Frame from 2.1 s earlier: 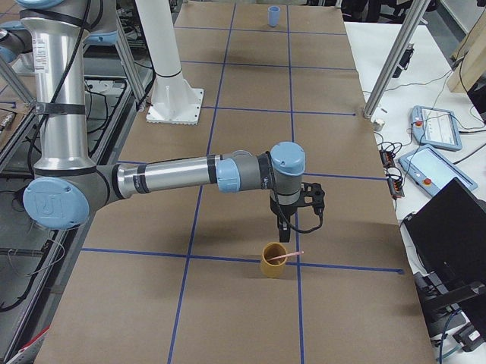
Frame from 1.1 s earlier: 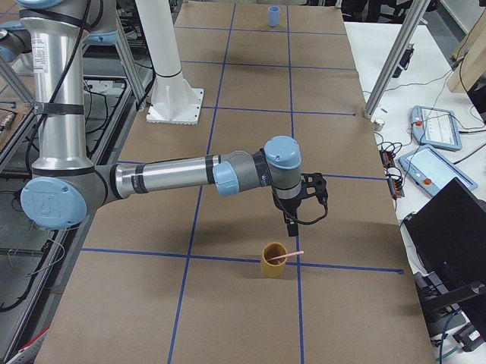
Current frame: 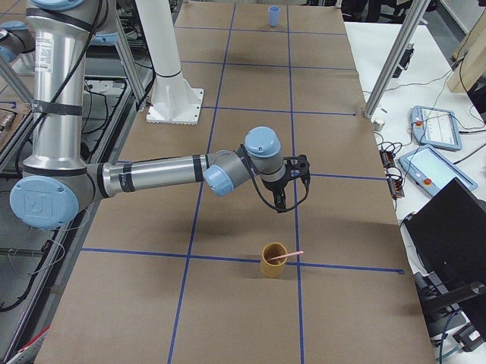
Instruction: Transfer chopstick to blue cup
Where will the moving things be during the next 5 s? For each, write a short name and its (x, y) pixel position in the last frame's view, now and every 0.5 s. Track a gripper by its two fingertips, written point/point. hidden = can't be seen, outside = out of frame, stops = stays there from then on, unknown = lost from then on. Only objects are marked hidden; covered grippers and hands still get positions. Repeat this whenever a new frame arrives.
blue cup: (273, 16) (273, 16) (273, 16) (273, 16) (273, 16) (273, 16) (273, 16) (275, 15) (284, 16) (293, 17) (286, 56)
right gripper: (282, 212)/(282, 209) (281, 204)/(281, 201) (279, 197)/(279, 194) stops
left gripper: outside outside (271, 5)/(271, 2) (274, 7)/(274, 4) (275, 8)/(275, 5) (275, 9)/(275, 6) (274, 10)/(274, 7) (276, 9)/(276, 6) (285, 8)/(285, 5) (295, 8)/(295, 5) (288, 48)/(288, 45)

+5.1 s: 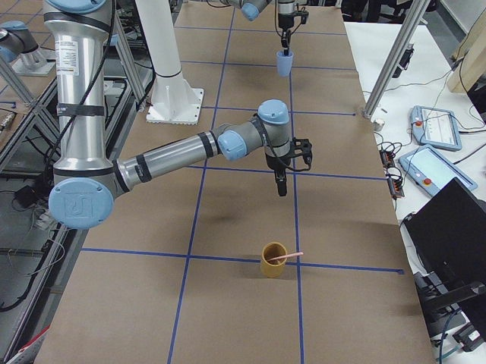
blue cup: (285, 64) (272, 81) (259, 97) (257, 101) stops
pink chopstick: (285, 256) (285, 256) (285, 256) (285, 256) (285, 256) (285, 256) (285, 256) (285, 256) (285, 254) (286, 252) (289, 247)
right gripper: (283, 196)/(283, 193) (283, 195)/(283, 192) (283, 194)/(283, 191) (283, 193)/(283, 190) (286, 201)/(286, 198) (289, 221)/(289, 216) (291, 241)/(291, 234) (293, 261)/(294, 251) (294, 258)/(294, 251) (295, 250)/(295, 247) (302, 244)/(302, 240)
left gripper: (286, 55)/(286, 52) (273, 72)/(273, 69) (259, 89)/(259, 85) (266, 80)/(266, 76) (281, 54)/(283, 49) (295, 27)/(301, 20) outside outside outside outside outside

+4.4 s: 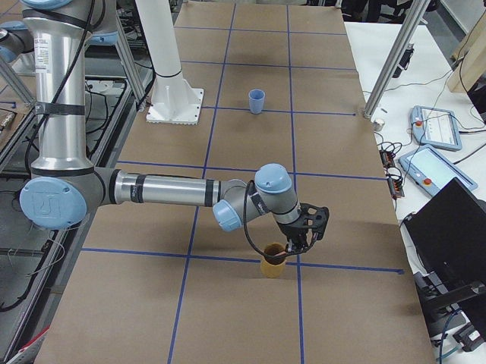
pink chopstick: (285, 253) (289, 248) (292, 244) (293, 223) (293, 179) (289, 131) (279, 102) (268, 88) (262, 85) (260, 90) (260, 94)
right gripper: (294, 252)/(294, 248) (300, 245)/(300, 241) (307, 239)/(307, 234) (311, 219)/(311, 214) (311, 177)/(311, 173) (304, 130)/(305, 126) (292, 100)/(293, 97) (277, 87)/(276, 84) (269, 83)/(269, 80) (265, 85)/(268, 82) (271, 86)/(277, 79)

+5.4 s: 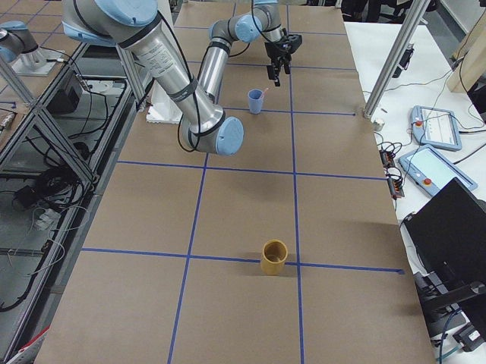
right gripper: (278, 86)/(288, 74) (313, 123)/(314, 119) (321, 181)/(326, 179) (300, 239)/(303, 236) (273, 270)/(273, 266) (271, 270)/(271, 266) (269, 269)/(269, 266) (269, 269)/(269, 265) (270, 268)/(270, 264) stops

